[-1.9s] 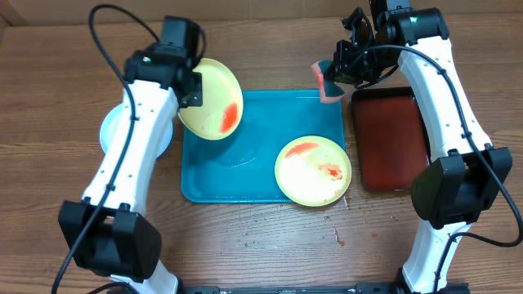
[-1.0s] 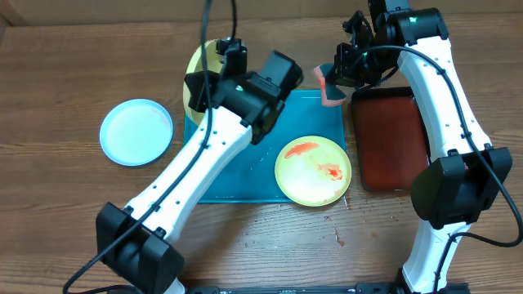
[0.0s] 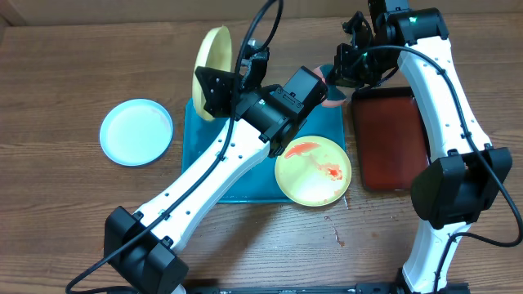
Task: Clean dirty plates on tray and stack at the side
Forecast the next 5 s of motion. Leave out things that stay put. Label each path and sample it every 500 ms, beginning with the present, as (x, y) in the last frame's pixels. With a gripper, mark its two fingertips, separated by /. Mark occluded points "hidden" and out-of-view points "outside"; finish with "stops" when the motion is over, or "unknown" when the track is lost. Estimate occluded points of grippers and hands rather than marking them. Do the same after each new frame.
yellow plate: (212, 73) (212, 100) (141, 100) (122, 127) (136, 131) stops
yellow plate: (313, 171) (313, 171) (313, 171) (313, 171) (313, 171) (313, 171) (313, 171) (311, 180) (299, 171) (270, 136) (270, 136)
pink and green sponge: (329, 86) (329, 86) (329, 87) (329, 87) (329, 87) (329, 88) (329, 88) (329, 88) (327, 89) (320, 92) (312, 97)
robot's left gripper: (198, 73)/(198, 73) (184, 101)/(185, 101) (100, 113)/(100, 113) (90, 146)/(91, 145) (96, 149)/(107, 139) (168, 124)/(181, 118) (251, 144)/(267, 146) (268, 166)/(283, 168) (270, 168)/(270, 168) (226, 124)/(240, 126) (225, 139)/(241, 137)
robot's right gripper: (328, 82)/(328, 82) (328, 82)/(328, 82) (328, 83)/(328, 83) (328, 83)/(328, 83) (328, 84)/(328, 84) (328, 84)/(328, 85) (328, 85)/(328, 85) (328, 85)/(328, 85) (328, 85)/(329, 85) (318, 89)/(318, 89) (307, 96)/(307, 96)

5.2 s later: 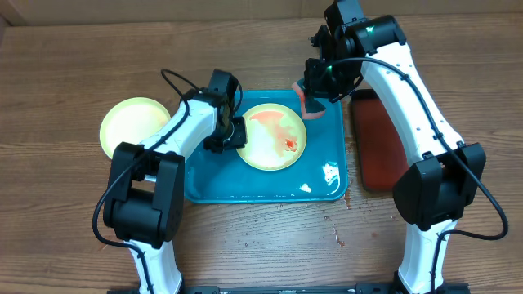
pink and green sponge: (309, 99) (302, 106) (296, 124) (284, 141) (272, 158) (286, 147) (293, 132) (281, 138) (262, 147) (273, 133) (275, 119)
robot's right gripper: (307, 95)/(307, 95) (299, 103)/(299, 103) (293, 119)/(293, 119) (292, 131)/(293, 131) (265, 158)/(265, 158) (293, 139)/(293, 139) (297, 125)/(297, 125) (272, 139)/(272, 139) (248, 157)/(248, 157) (279, 122)/(279, 122) (278, 112)/(278, 112)

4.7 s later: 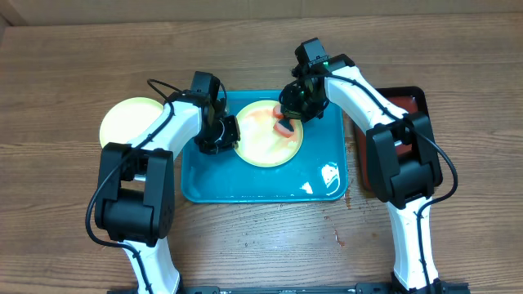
yellow plate: (267, 133) (266, 131) (265, 136) (269, 138) (273, 140) (268, 142) (267, 142) (261, 134) (251, 116) (245, 102) (236, 92)
pink and green sponge: (284, 121) (269, 118) (248, 136) (270, 133) (293, 129) (277, 139) (265, 149) (284, 136) (331, 108) (341, 108) (342, 109)
robot's left gripper: (235, 147)/(235, 147) (235, 148)/(235, 147) (234, 148)/(234, 148) (237, 149)/(237, 149) (238, 148)/(238, 148) (235, 149)/(235, 149) (234, 149)/(235, 149) (230, 148)/(230, 148) (214, 110)/(214, 110) (217, 95)/(217, 95) (217, 88)/(217, 88)
robot's right gripper: (287, 116)/(288, 116) (263, 116)/(263, 116) (240, 133)/(240, 133) (276, 133)/(276, 133) (296, 124)/(296, 124) (277, 134)/(277, 134) (245, 158)/(245, 158) (290, 132)/(290, 132) (333, 104)/(333, 104) (339, 105)/(339, 105) (340, 106)/(340, 106)

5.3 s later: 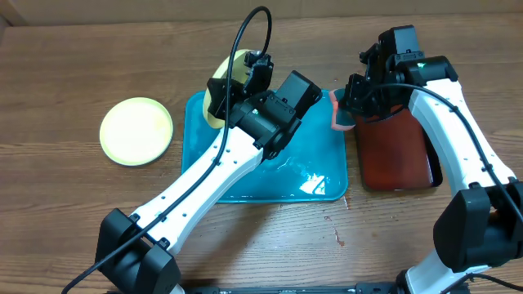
yellow plate: (230, 88) (244, 76) (228, 61) (236, 75) (192, 102) (108, 107) (133, 128) stops
pink and green sponge: (342, 109) (342, 109) (343, 109) (343, 110) (343, 110) (343, 111) (344, 112) (346, 113) (371, 116) (403, 125) (399, 138)
robot's left gripper: (210, 82)/(210, 82) (217, 75)/(218, 75) (190, 71)/(190, 71) (208, 87)/(208, 87) (138, 109)/(138, 109) (82, 135)/(82, 135) (103, 149)/(103, 148) (105, 147)/(116, 137) (161, 105)/(178, 100) (204, 101)/(227, 99) (202, 105)/(235, 103)
robot's right gripper: (340, 106)/(340, 106) (340, 106)/(340, 106) (341, 106)/(341, 106) (341, 106)/(341, 106) (342, 107)/(342, 107) (342, 108)/(342, 108) (342, 109)/(342, 109) (342, 110)/(342, 110) (378, 112)/(378, 112) (400, 111)/(400, 111) (389, 136)/(397, 135)

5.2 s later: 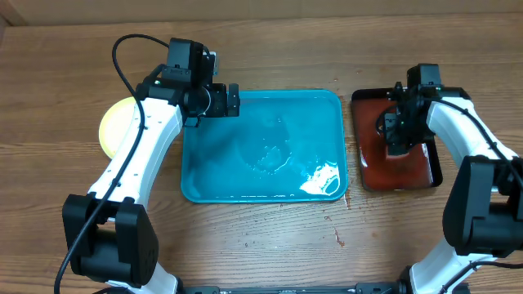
robot's left gripper: (200, 103)/(237, 102) (200, 103)/(237, 102) (200, 103)/(237, 102) (200, 103)/(237, 102) (200, 103)/(237, 102) (200, 103)/(237, 102) (200, 103)/(237, 102) (200, 103)/(237, 102) (199, 104)/(237, 102) (176, 82)/(220, 88) (153, 145)/(198, 153)
robot's right gripper: (385, 138)/(403, 137) (398, 85)/(446, 84) (422, 99)/(482, 92) (424, 88)/(485, 80) (399, 122)/(454, 109) (375, 161)/(422, 148) (370, 170)/(414, 160) stops

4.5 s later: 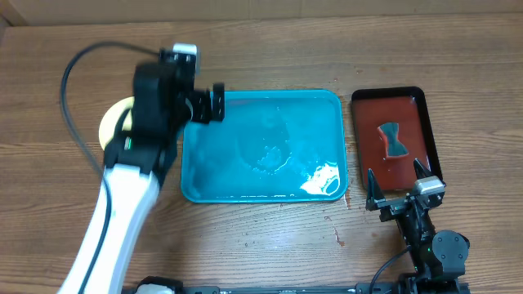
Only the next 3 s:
robot's left gripper: (176, 82)/(220, 88) (153, 145)/(198, 153) (154, 165)/(199, 175) stops

